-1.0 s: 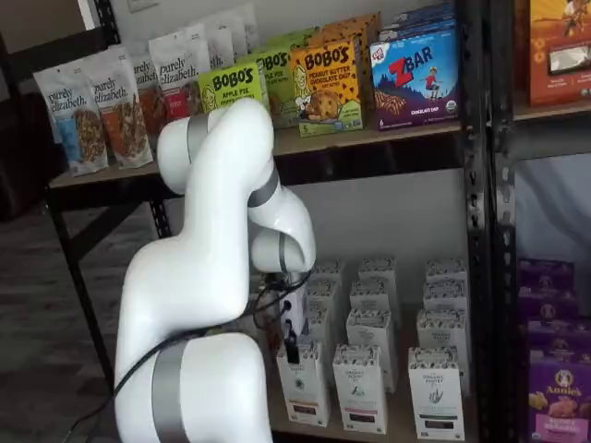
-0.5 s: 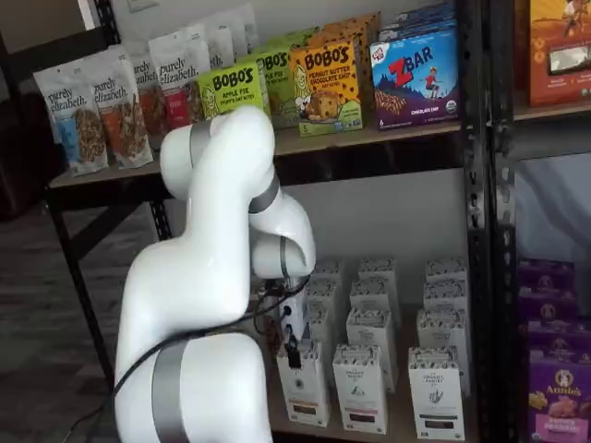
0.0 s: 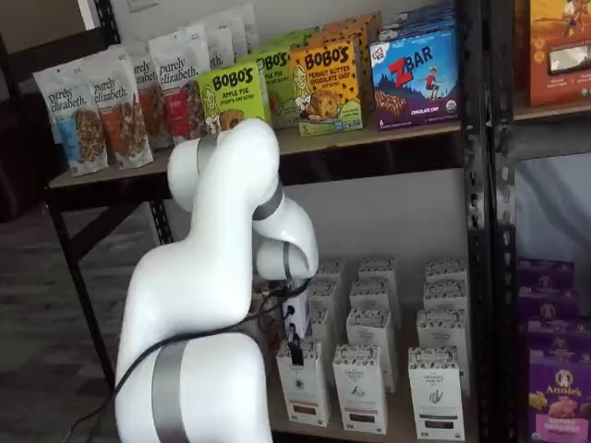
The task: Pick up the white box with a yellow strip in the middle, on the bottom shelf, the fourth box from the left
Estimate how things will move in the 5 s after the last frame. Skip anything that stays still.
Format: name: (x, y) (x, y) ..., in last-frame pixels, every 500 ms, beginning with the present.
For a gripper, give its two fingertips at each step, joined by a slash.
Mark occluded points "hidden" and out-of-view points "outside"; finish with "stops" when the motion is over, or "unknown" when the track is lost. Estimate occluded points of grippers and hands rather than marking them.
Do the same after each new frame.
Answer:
white box with yellow strip: (303, 383) (303, 383) (303, 383) (303, 383) (303, 383) (303, 383) (303, 383) (303, 385) (300, 390) (292, 394) (284, 396)
gripper: (298, 355)/(306, 328) (302, 356)/(309, 331) (304, 358)/(311, 334) (304, 362)/(312, 338) (304, 365)/(312, 340) (303, 365)/(309, 346) (300, 366)/(305, 350) (301, 366)/(305, 352) (297, 372)/(302, 357) (289, 382)/(294, 366) (279, 388)/(285, 371)

